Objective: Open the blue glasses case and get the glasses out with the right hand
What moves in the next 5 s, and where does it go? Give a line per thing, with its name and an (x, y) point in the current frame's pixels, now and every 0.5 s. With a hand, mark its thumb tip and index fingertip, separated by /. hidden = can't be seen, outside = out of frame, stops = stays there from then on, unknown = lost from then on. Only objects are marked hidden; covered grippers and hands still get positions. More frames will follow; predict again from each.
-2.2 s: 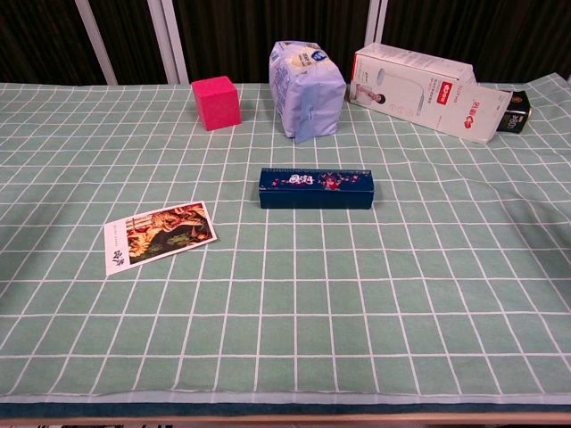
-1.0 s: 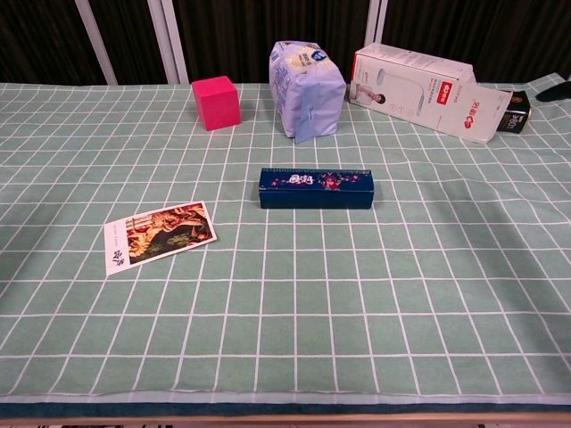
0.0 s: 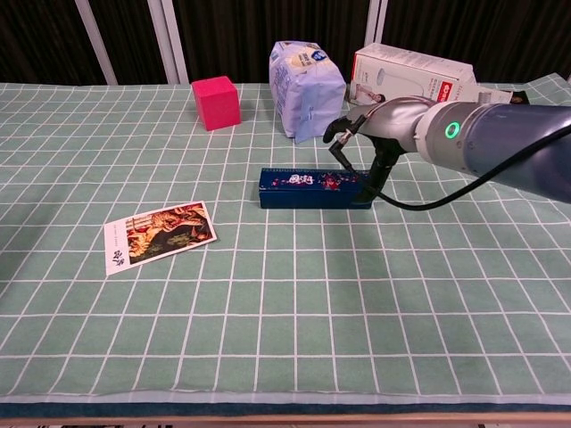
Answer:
right robot hand: (355, 202)/(325, 140) (335, 204)/(310, 159) (328, 205)/(305, 163) (322, 202)/(301, 161) (322, 203)/(300, 162) (327, 205)/(304, 165) (327, 199)/(305, 166) (327, 172)/(309, 144) (320, 146)/(300, 103) (338, 184)/(316, 143) (315, 211)/(297, 169)

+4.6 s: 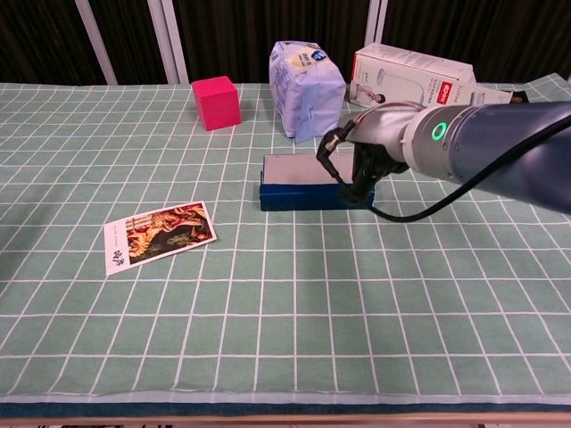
blue glasses case: (317, 183) (313, 182) (311, 182) (300, 186) (299, 212) (316, 241) (384, 258) (410, 250) (424, 242) stops
wire-framed glasses: hidden hidden hidden hidden hidden (346, 240) (405, 236) (418, 224) (419, 215) stops
right robot hand: (343, 195)/(321, 155) (308, 215)/(291, 172) (298, 218)/(282, 176) (288, 230)/(272, 192) (323, 251)/(303, 220) (379, 270)/(353, 246) (464, 274)/(439, 256) (495, 256)/(470, 239) (473, 234)/(452, 217) (444, 211)/(420, 184) (435, 195)/(421, 173)

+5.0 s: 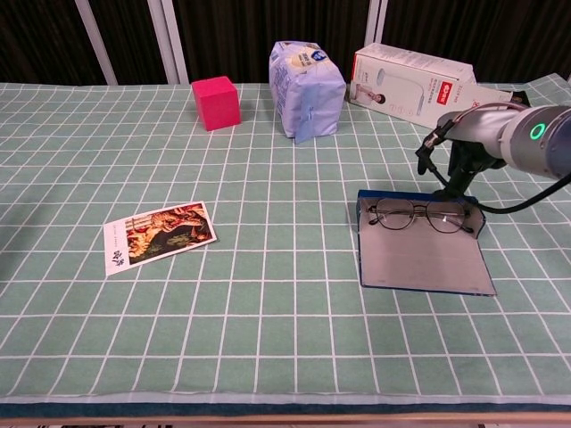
blue glasses case: (424, 242) (424, 242) (424, 242) (430, 239) (425, 235) (392, 212) (380, 208) (373, 193) (368, 182) stops
wire-framed glasses: (419, 215) (419, 215) (419, 215) (420, 210) (416, 202) (390, 182) (379, 178) (376, 166) (374, 158) (389, 200) (412, 263)
right robot hand: (435, 195)/(421, 173) (431, 205)/(420, 187) (429, 208)/(419, 191) (430, 204)/(417, 188) (425, 195)/(413, 178) (401, 181)/(389, 160) (390, 179)/(380, 156) (386, 167)/(378, 142) (383, 157)/(376, 131) (380, 158)/(374, 130) (376, 158)/(370, 129)

